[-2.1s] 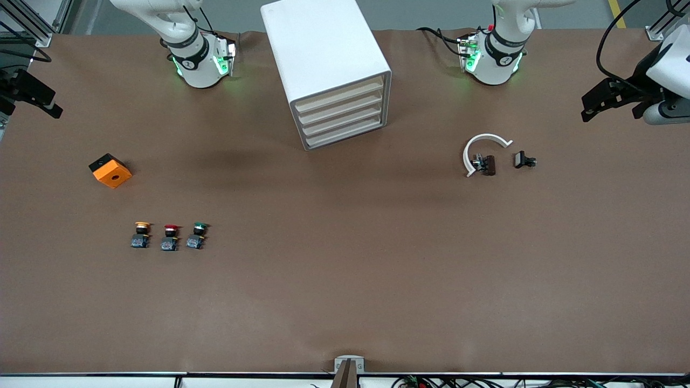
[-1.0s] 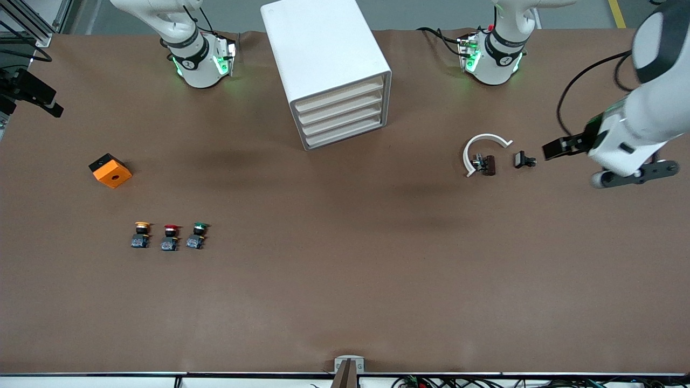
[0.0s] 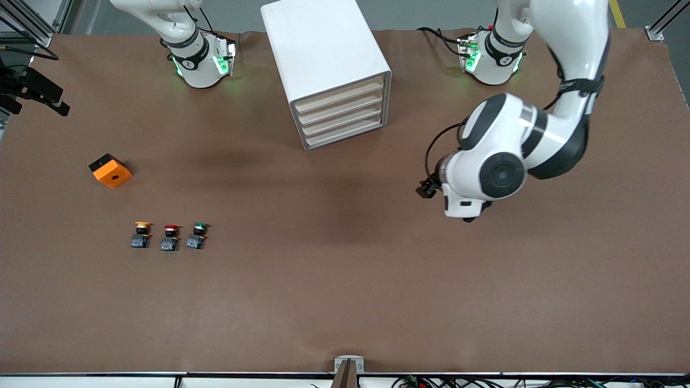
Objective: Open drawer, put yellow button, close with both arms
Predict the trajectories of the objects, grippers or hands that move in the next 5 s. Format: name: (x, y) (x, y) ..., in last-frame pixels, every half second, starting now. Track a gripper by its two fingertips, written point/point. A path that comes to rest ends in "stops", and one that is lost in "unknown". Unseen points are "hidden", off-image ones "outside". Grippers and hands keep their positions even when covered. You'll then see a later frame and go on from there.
white top drawer: (330, 68) (330, 68) (330, 68) (330, 68) (330, 68) (330, 68) (330, 68) (331, 70) (338, 86) (344, 101) (346, 104)
robot's left gripper: (424, 183)/(448, 159) (384, 180)/(397, 149) (367, 171)/(367, 140) (356, 141)/(354, 115) (350, 128)/(349, 106) (347, 109)/(345, 93) (344, 99)/(342, 90) (344, 96)/(344, 93) (356, 117)/(356, 113) (359, 126)/(359, 123) (365, 143)/(364, 132)
robot's right gripper: (22, 111)/(67, 113) (22, 111)/(67, 113) (19, 109)/(64, 110) (19, 109)/(64, 110) (17, 108)/(63, 110) (27, 122)/(71, 124) (59, 176)/(98, 178) (78, 221)/(113, 225) (98, 234)/(129, 235) (114, 240)/(143, 239) (119, 241)/(148, 240)

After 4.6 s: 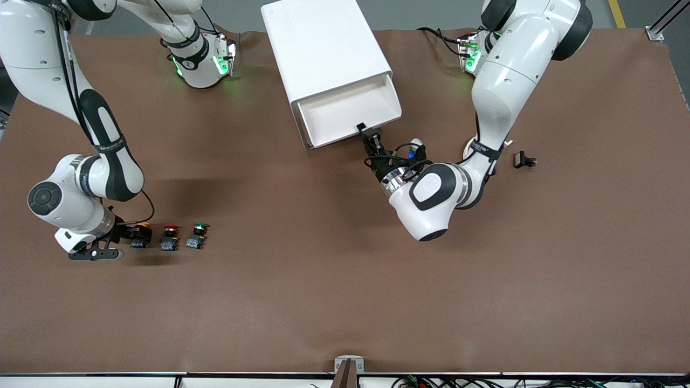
yellow push button: (141, 235) (141, 235) (141, 235) (144, 233) (160, 217) (208, 173) (272, 123) (324, 86) (343, 86) (351, 97) (354, 102)
robot's left gripper: (360, 128)/(359, 125) (368, 150)/(368, 135) (400, 188)/(407, 161) (438, 198)/(447, 168) (486, 205)/(508, 176) (516, 207)/(548, 184) (565, 191)/(607, 175) (588, 177)/(630, 168) (589, 145)/(631, 139) (577, 131)/(620, 126) (572, 146)/(613, 142)
robot's right gripper: (117, 240)/(146, 240) (119, 241)/(148, 240) (124, 240)/(150, 239) (134, 240)/(146, 240) (145, 224)/(158, 227) (196, 179)/(209, 185) (270, 121)/(283, 130) (316, 87)/(328, 95) (334, 85)/(345, 94) (344, 101)/(355, 110) (346, 101)/(356, 110)

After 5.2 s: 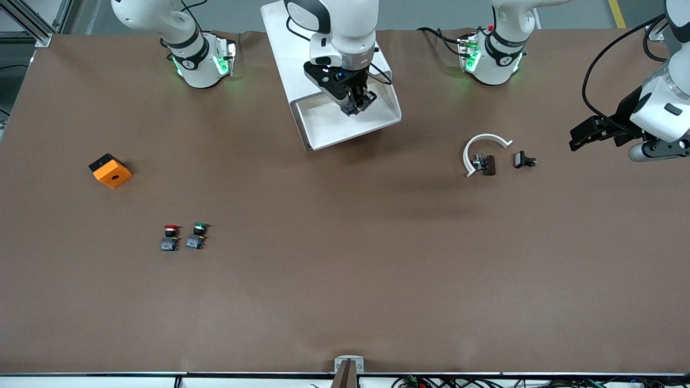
white top drawer: (346, 106) (346, 106) (346, 106) (346, 106) (346, 106) (346, 106) (345, 104) (339, 89) (331, 71) stops
robot's left gripper: (573, 148)/(614, 143) (578, 148)/(619, 143) (553, 156)/(593, 154) (471, 180)/(507, 180) (405, 178)/(438, 174) (376, 169)/(407, 165) (352, 149)/(383, 144) (337, 131)/(367, 126) (329, 114)/(358, 109) (329, 113)/(358, 108) (362, 163)/(392, 152)
robot's right gripper: (345, 102)/(357, 112) (340, 94)/(364, 115) (322, 110)/(349, 129) (240, 149)/(275, 164) (118, 189)/(157, 196) (50, 193)/(91, 195) (37, 193)/(78, 194) (19, 191)/(62, 193) (2, 154)/(48, 156) (19, 144)/(65, 144) (22, 133)/(68, 133)

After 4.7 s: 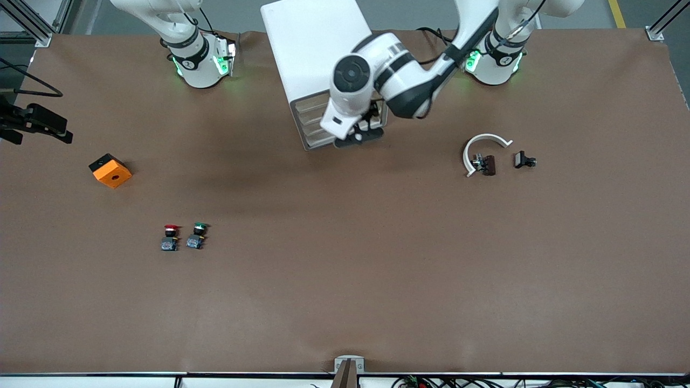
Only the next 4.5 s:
robot's left gripper: (334, 124)/(364, 118) (383, 182)/(413, 169) (431, 203)/(464, 189) (527, 208)/(566, 195) (579, 179)/(626, 172) (593, 146)/(639, 143) (591, 120)/(638, 118) (580, 112)/(627, 112) stops
robot's right gripper: (23, 140)/(69, 140) (19, 131)/(65, 132) (10, 123)/(57, 124) (14, 124)/(60, 125) (15, 123)/(61, 124) (16, 123)/(62, 124) (19, 120)/(64, 121) stops

